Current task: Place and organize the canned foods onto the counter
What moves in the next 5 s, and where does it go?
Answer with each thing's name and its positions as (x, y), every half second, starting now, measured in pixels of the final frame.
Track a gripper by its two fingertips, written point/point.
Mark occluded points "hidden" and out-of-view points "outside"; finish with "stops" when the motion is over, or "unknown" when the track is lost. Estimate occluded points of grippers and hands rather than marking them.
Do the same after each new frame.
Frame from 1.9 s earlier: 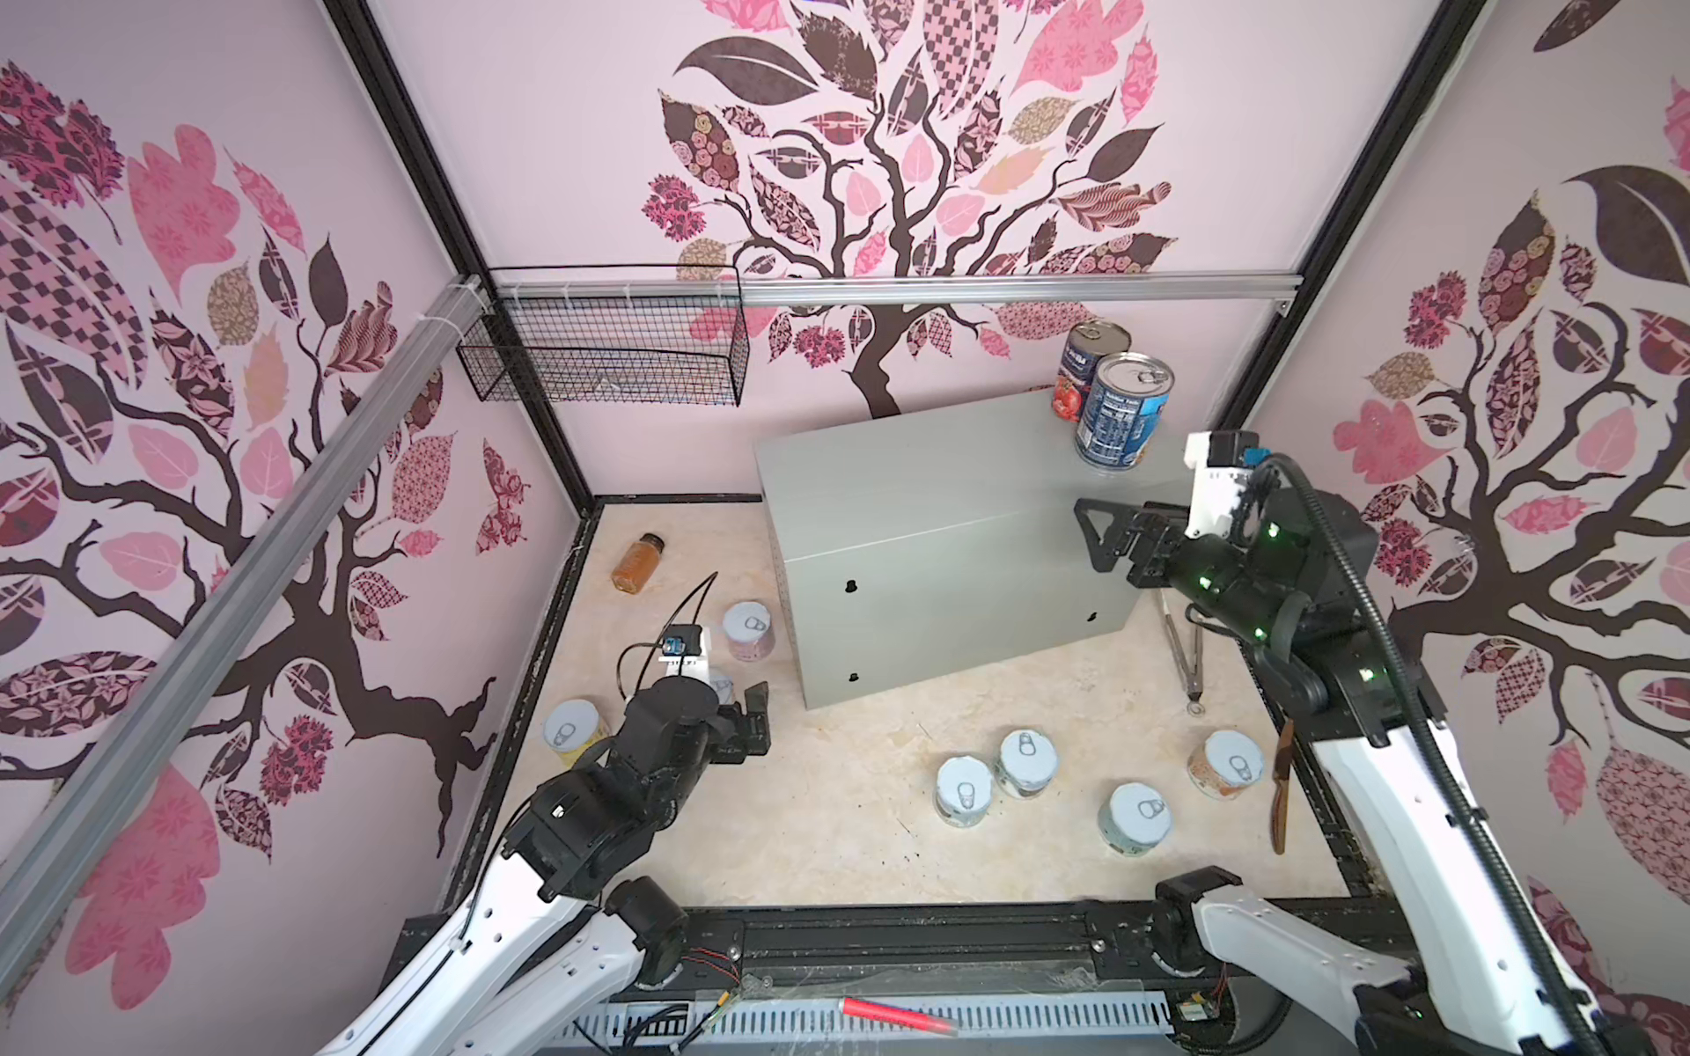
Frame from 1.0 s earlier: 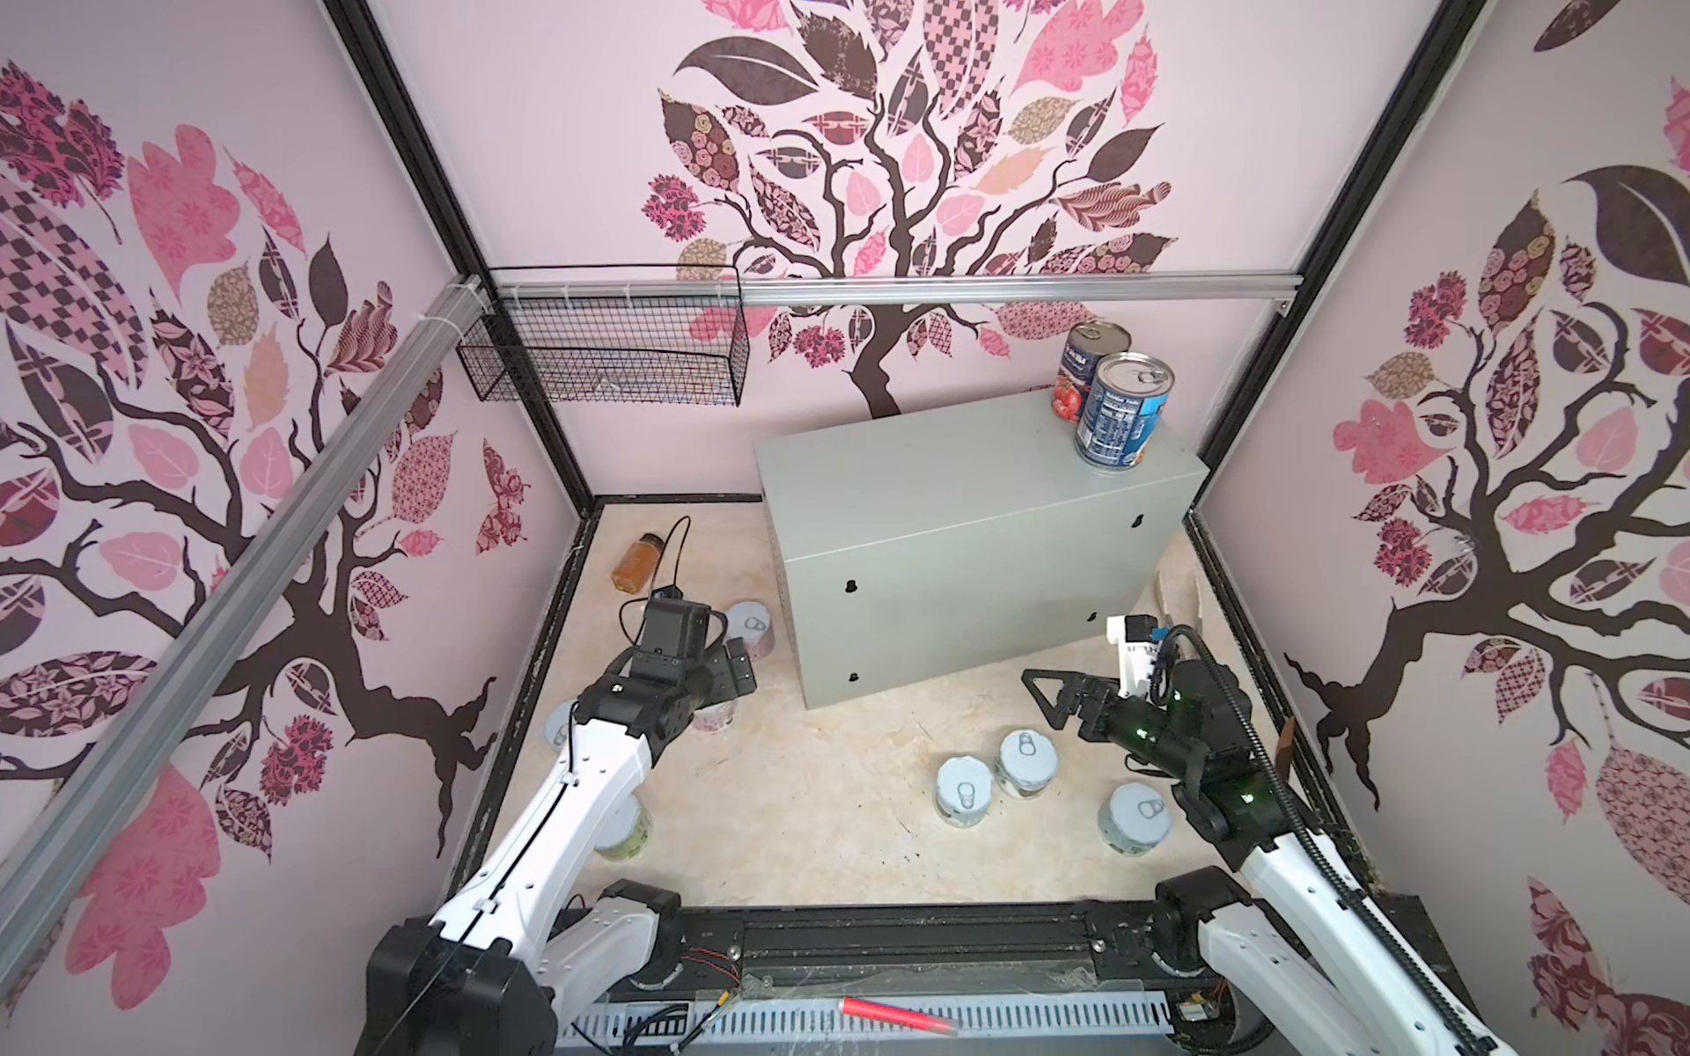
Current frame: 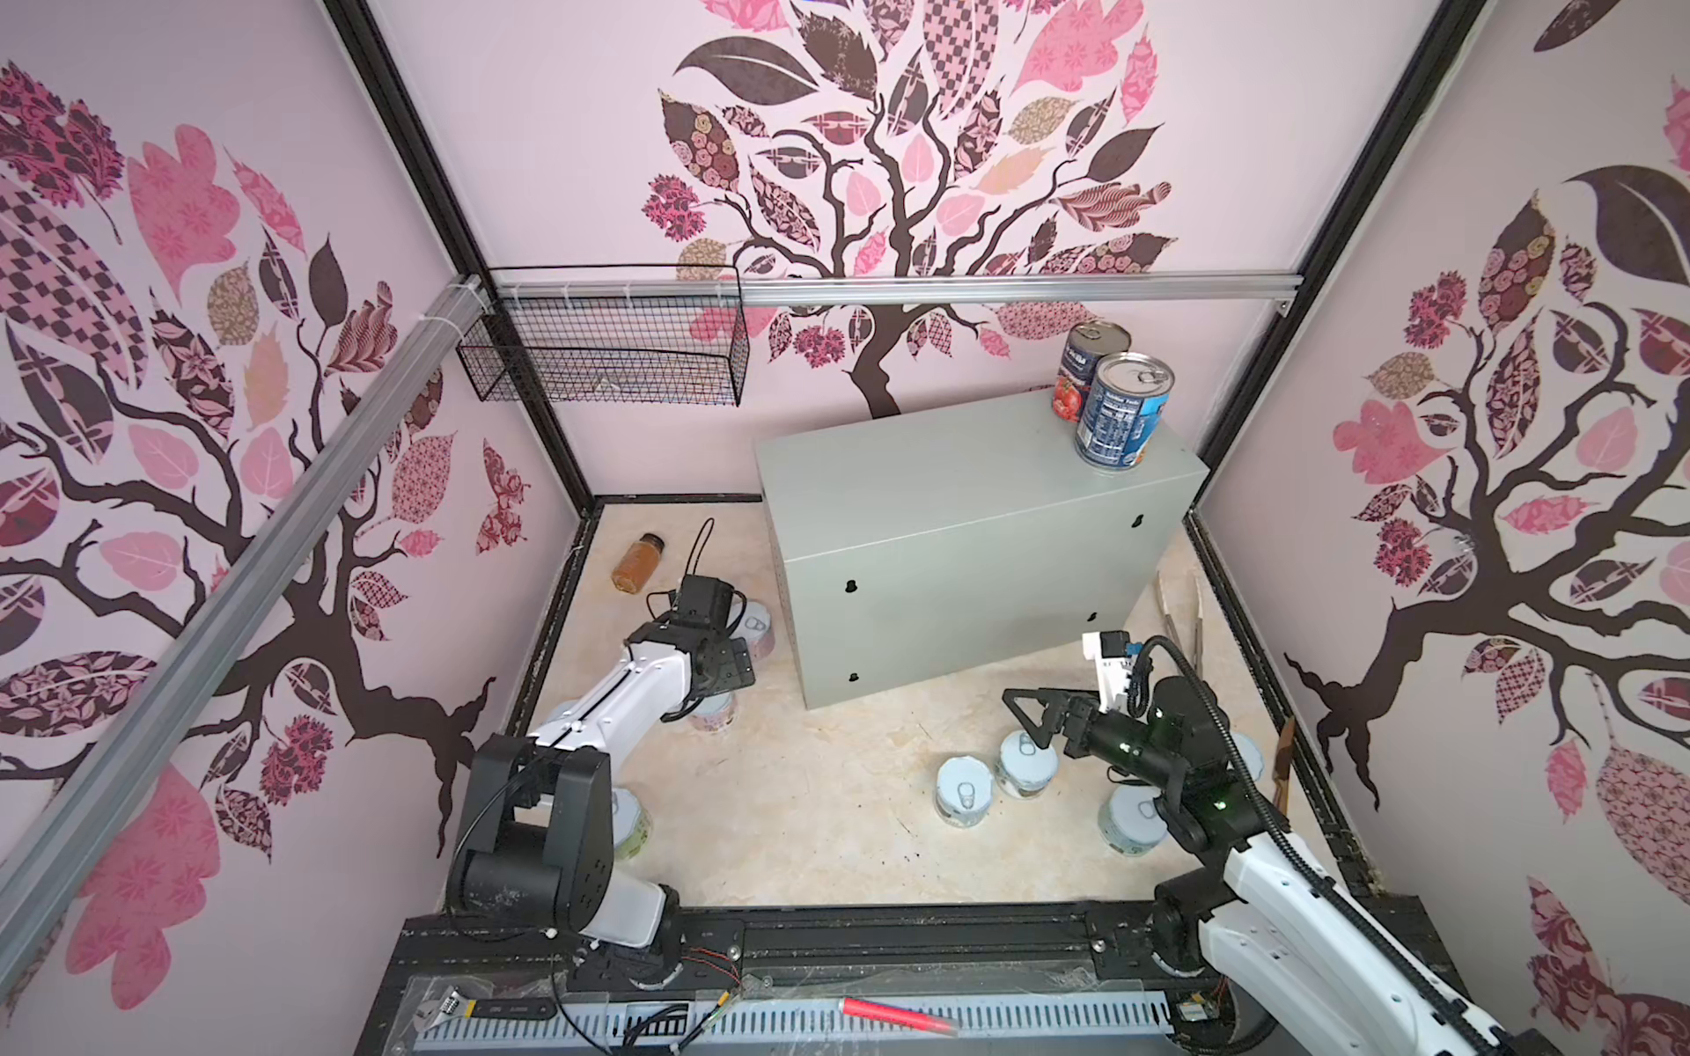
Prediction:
small pink-labelled can: (713, 700) (713, 700) (713, 700) (710, 674) (708, 649) hidden (766, 497) (809, 502) (826, 502) (841, 492) (845, 486)
robot's left gripper: (671, 686)/(735, 670) (683, 698)/(743, 680) (691, 702)/(740, 688) (695, 691)/(742, 676) (677, 641)/(729, 628) (665, 544)/(722, 535) (722, 476)/(783, 481) (776, 484)/(833, 496) (796, 478)/(856, 494) (820, 474)/(884, 493) (791, 449)/(868, 470)

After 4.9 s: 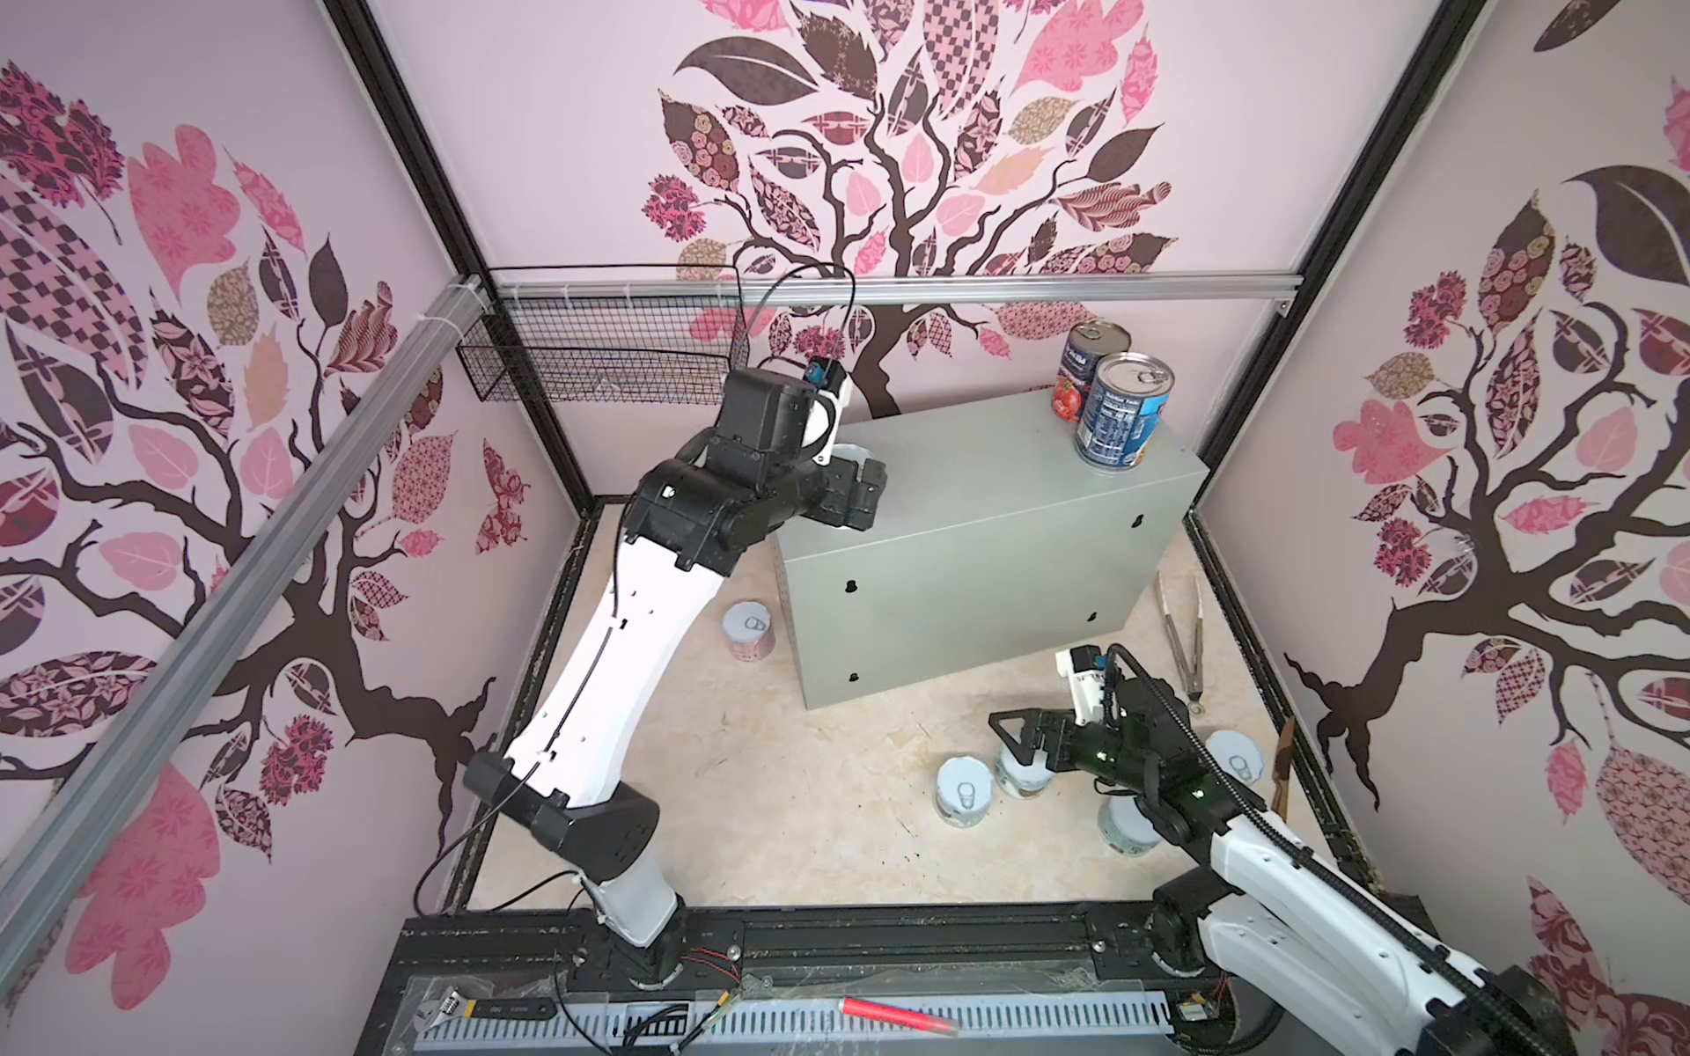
small pink-labelled can: (845, 486) (845, 485) (847, 484) (867, 468) (882, 454) (892, 449) (902, 445) (929, 438) (969, 429) (1009, 420) (1020, 411)
robot's left gripper: (804, 457)/(879, 479) (753, 476)/(792, 477) (780, 504)/(811, 504) (824, 500)/(854, 503) (850, 475)/(882, 482) (855, 457)/(901, 472) (865, 444)/(914, 465) (902, 438)/(940, 459) (954, 434)/(990, 456) (974, 417)/(1013, 437) (984, 410)/(1025, 430)

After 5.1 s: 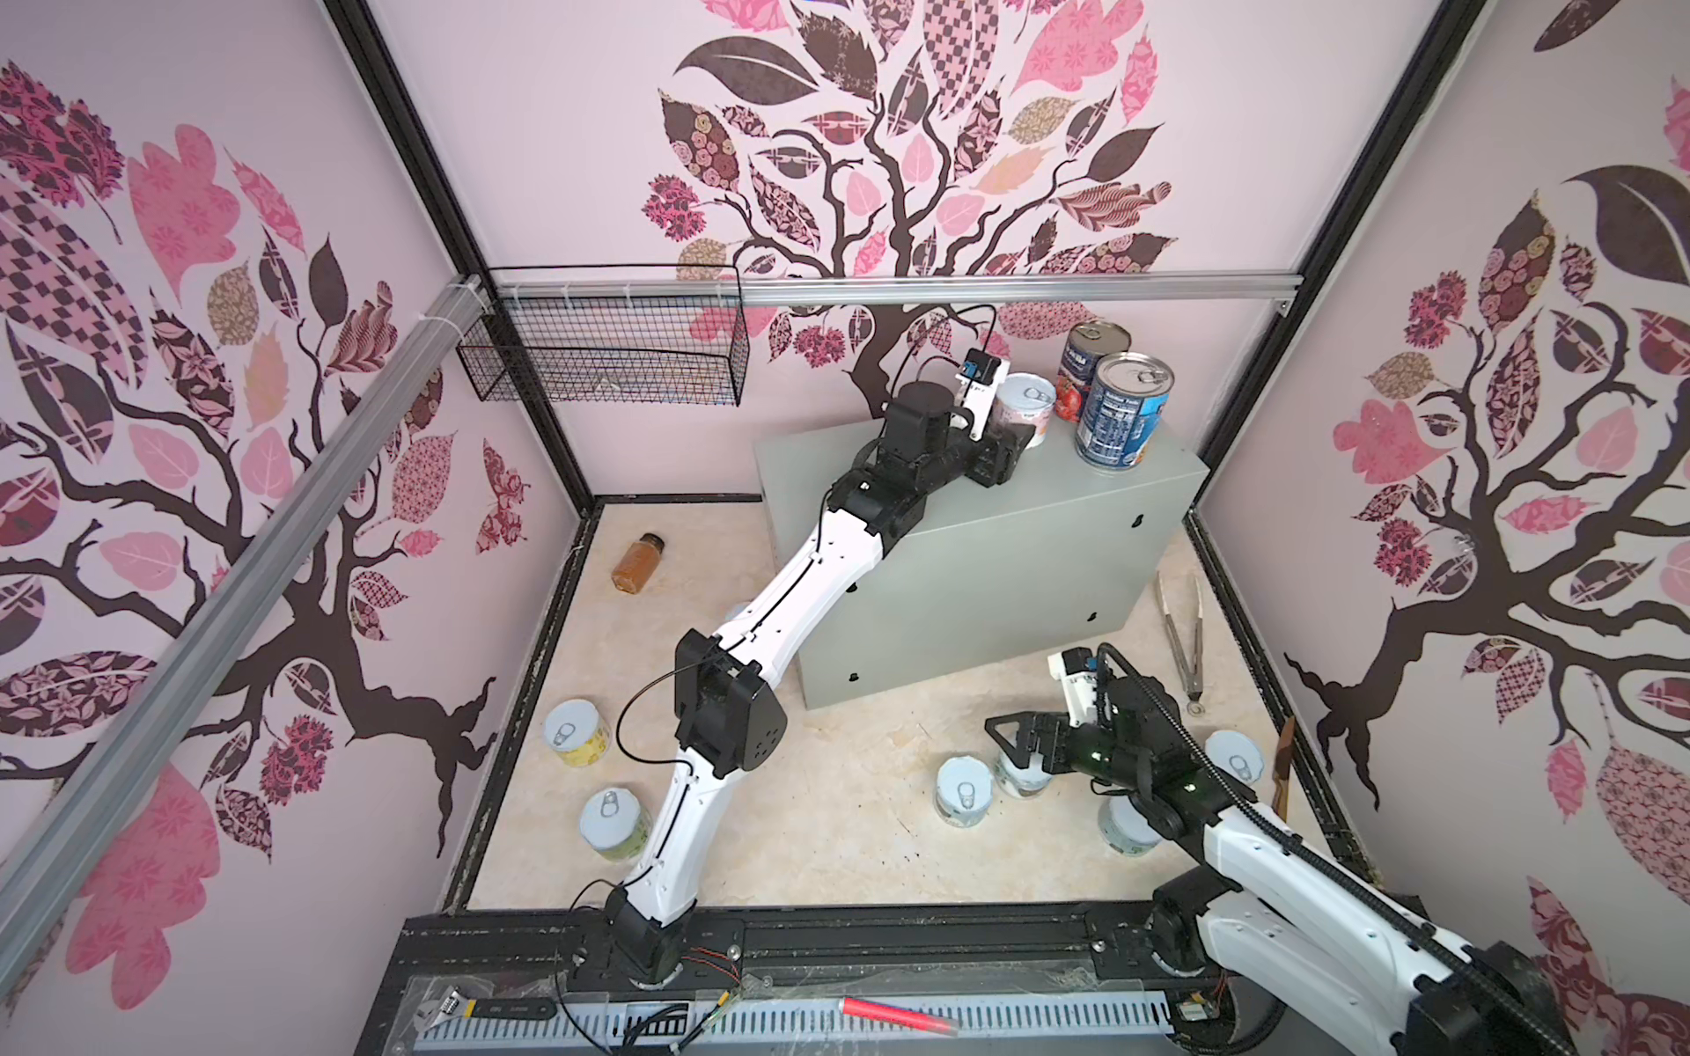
robot's left gripper: (986, 408)/(1027, 427) (990, 402)/(1033, 421) (984, 401)/(1037, 424) (951, 397)/(1015, 424) (836, 506)/(907, 520) (773, 625)/(843, 639) (759, 687)/(827, 703) (736, 718)/(807, 725) (716, 713)/(786, 709) stops
robot's right gripper: (985, 725)/(1027, 723) (985, 725)/(1027, 724) (988, 726)/(1030, 725) (999, 719)/(1047, 721) (984, 749)/(1043, 743) (992, 745)/(1054, 742) (1002, 729)/(1066, 728) (1006, 743)/(1074, 743) (1003, 763)/(1067, 762) (1006, 767)/(1057, 763) (1001, 741)/(1053, 735)

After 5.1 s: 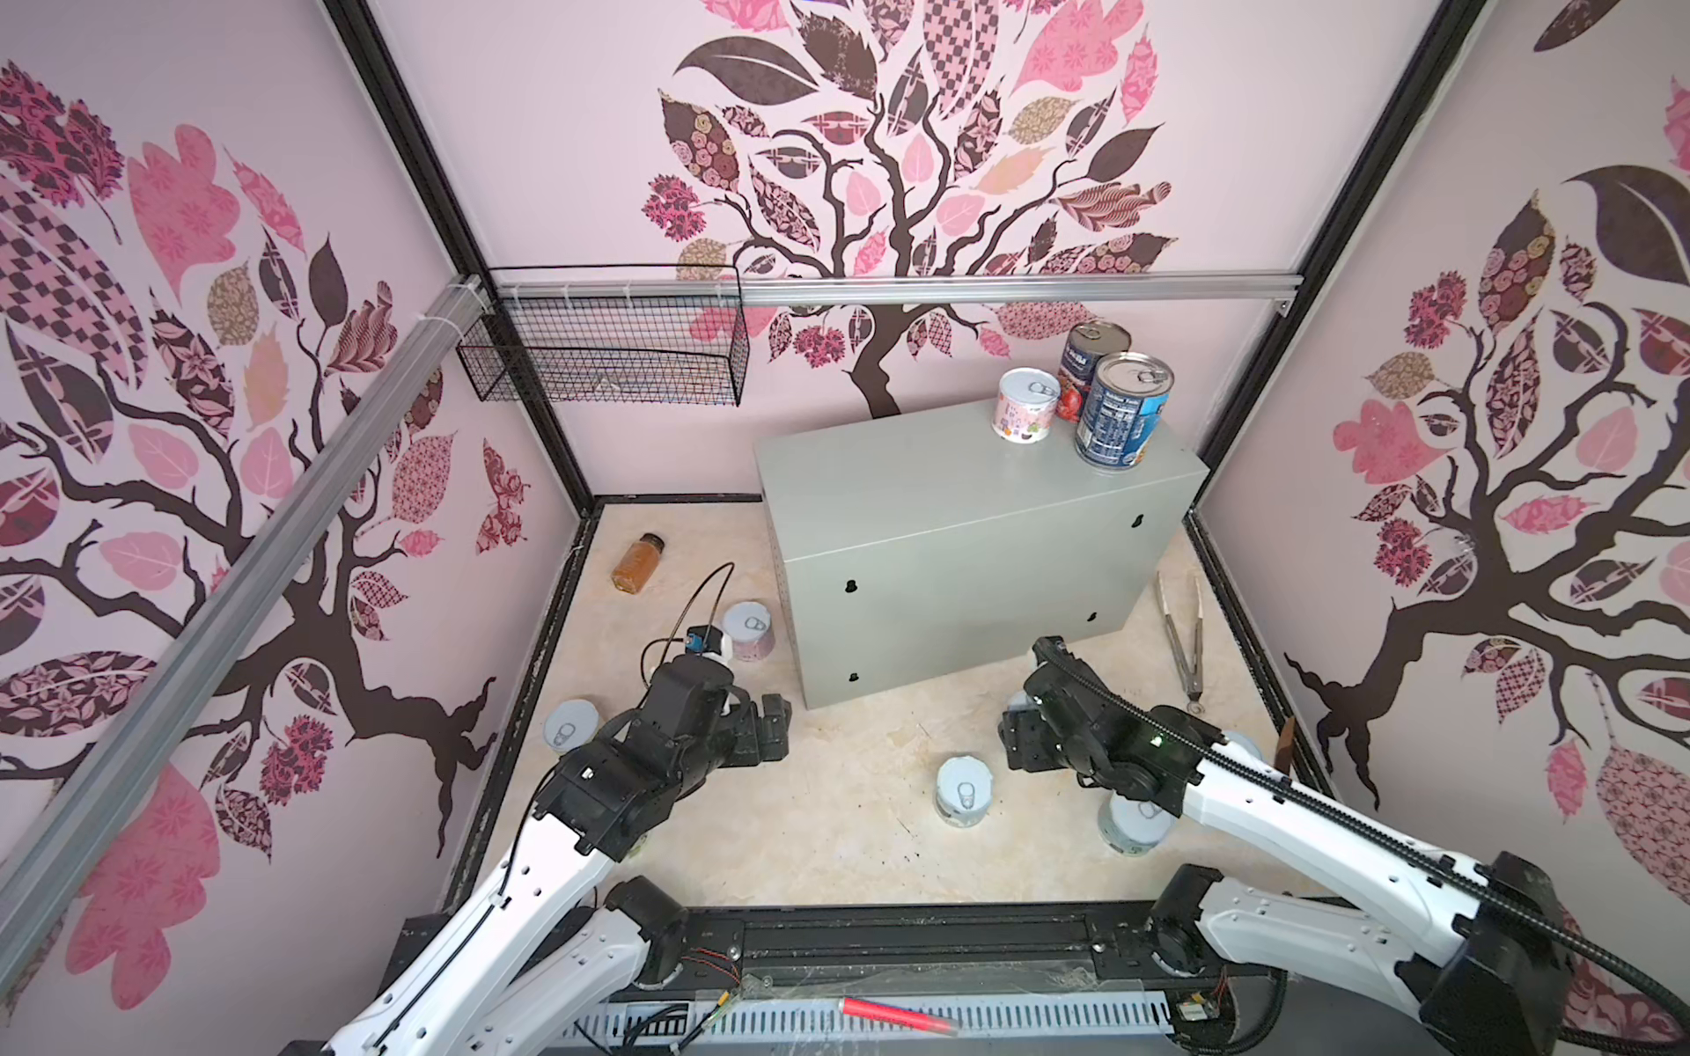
small can with pale green and brown label: (1030, 726) (1043, 668) (1051, 594) (1056, 492) (1054, 447) (1042, 452) (1039, 455) (1038, 457) (1038, 457) hidden hidden
robot's right gripper: (1001, 730)/(1054, 724) (1014, 679)/(1070, 670) (1022, 608)/(1084, 594) (1028, 502)/(1096, 492) (1028, 450)/(1092, 446) (1016, 453)/(1077, 448) (1007, 438)/(1082, 432) (1005, 428)/(1085, 421) (1009, 420)/(1068, 412) (955, 457)/(1003, 449) (951, 452)/(998, 445)

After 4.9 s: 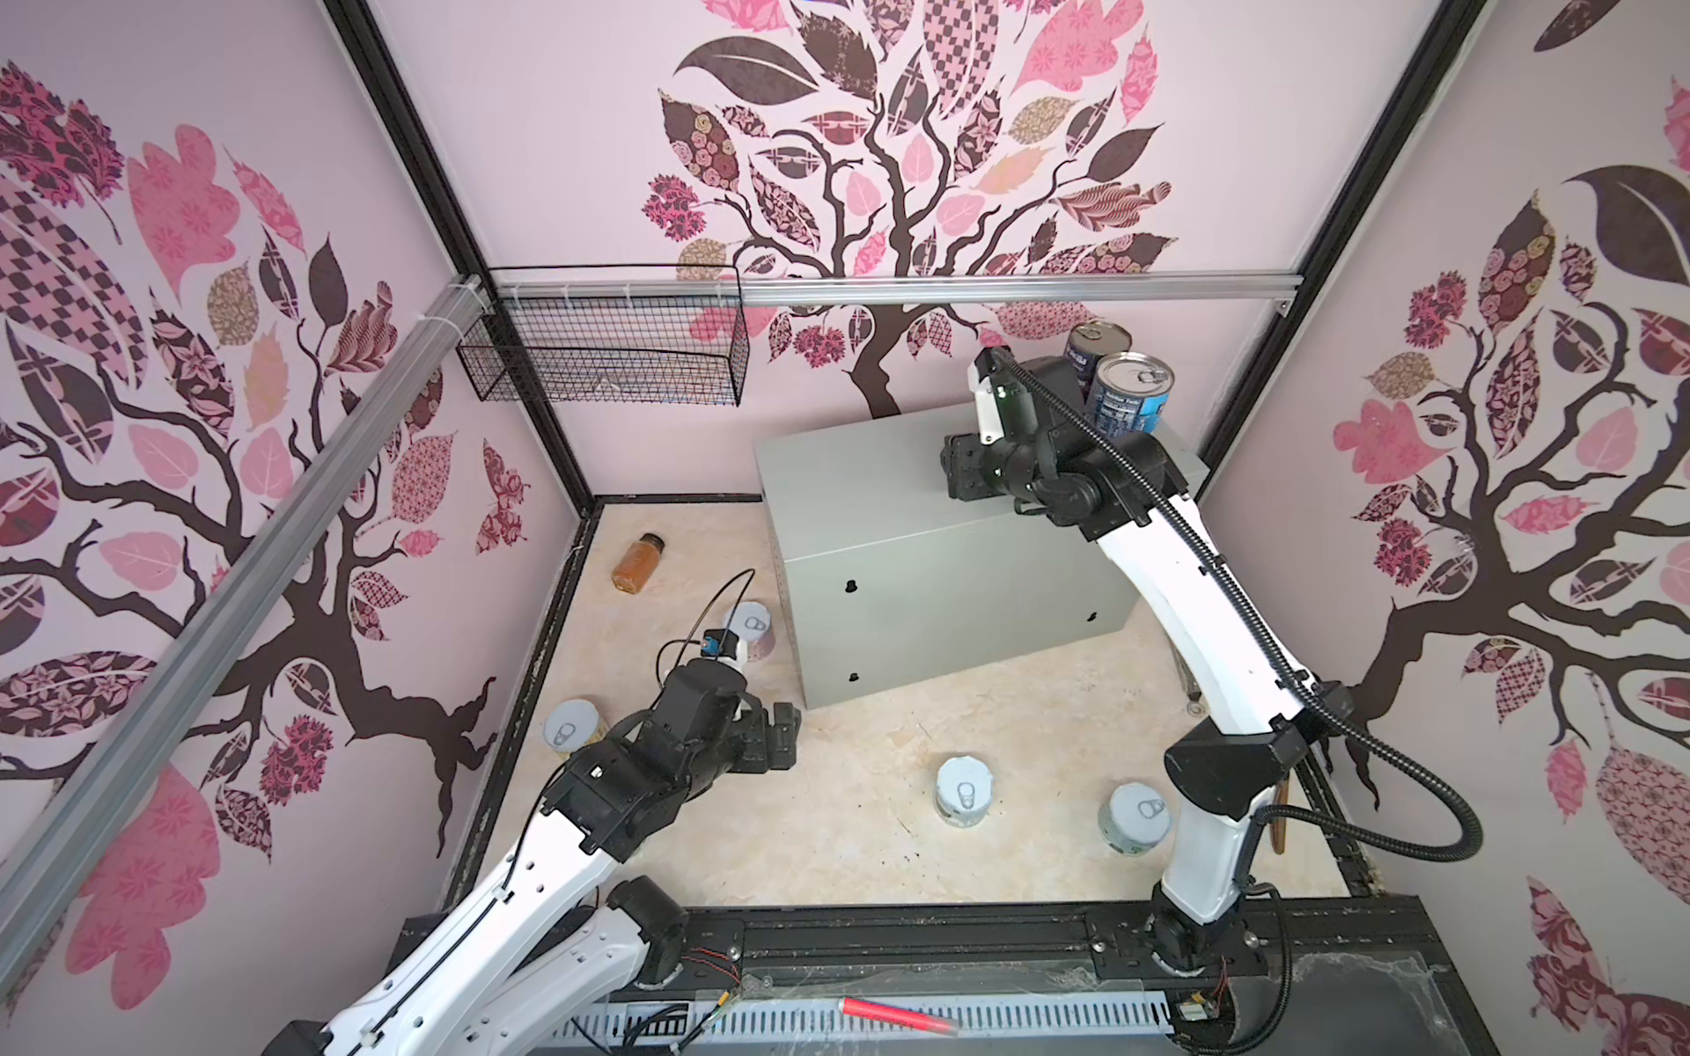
robot's right gripper: (944, 456)/(991, 449) (966, 445)/(1012, 440) (939, 439)/(985, 431) (909, 409)/(952, 406) (923, 403)/(964, 405) (932, 399)/(974, 400) (933, 413)/(977, 409) (929, 421)/(972, 414) (899, 435)/(961, 416) (919, 488)/(986, 460) (969, 620)/(1031, 590)

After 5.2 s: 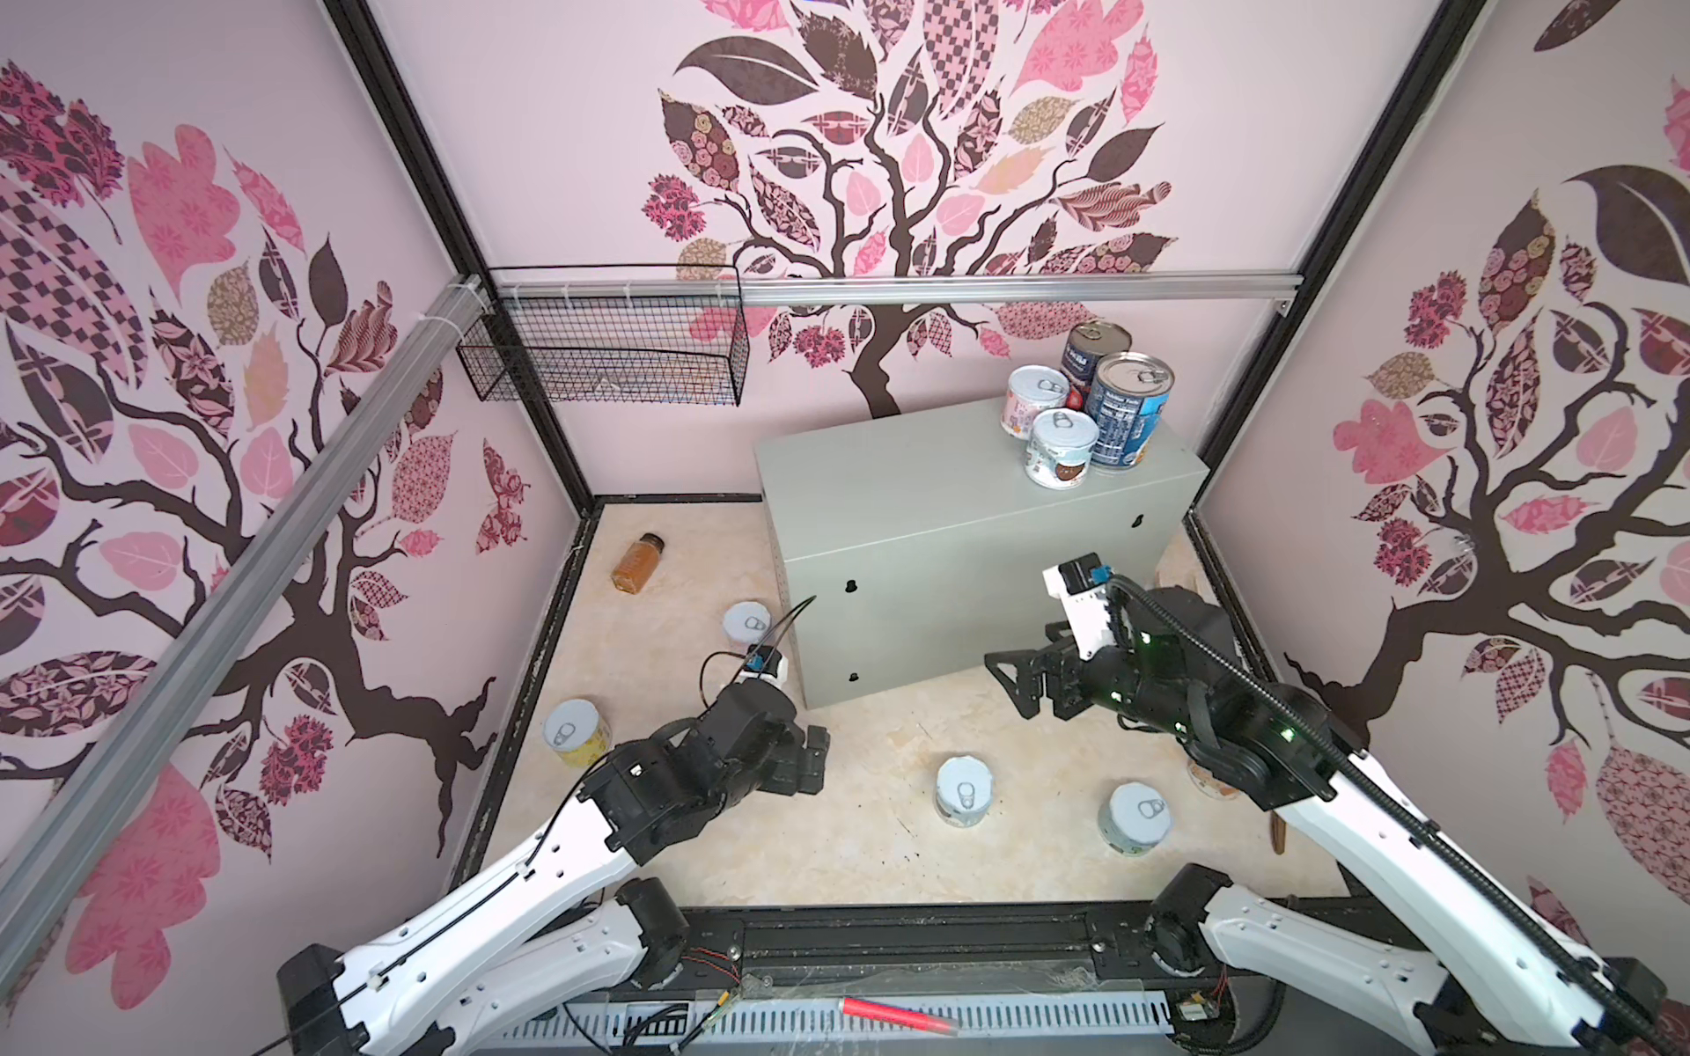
small teal-labelled can: (964, 789) (964, 789) (964, 789) (964, 789) (964, 789) (962, 788) (959, 785) (959, 781) (951, 781) (916, 800) (900, 808)
robot's left gripper: (756, 731)/(827, 743) (762, 770)/(832, 782) (750, 784)/(818, 790) (750, 794)/(818, 797) stops
robot's right gripper: (985, 659)/(1044, 630) (989, 740)/(1047, 722) (950, 776)/(1004, 750) (939, 799)/(992, 769) (935, 817)/(987, 785) (935, 817)/(982, 784) (933, 811)/(980, 780) (939, 805)/(978, 779) (945, 785)/(983, 762) (926, 800)/(982, 767) (870, 829)/(924, 792)

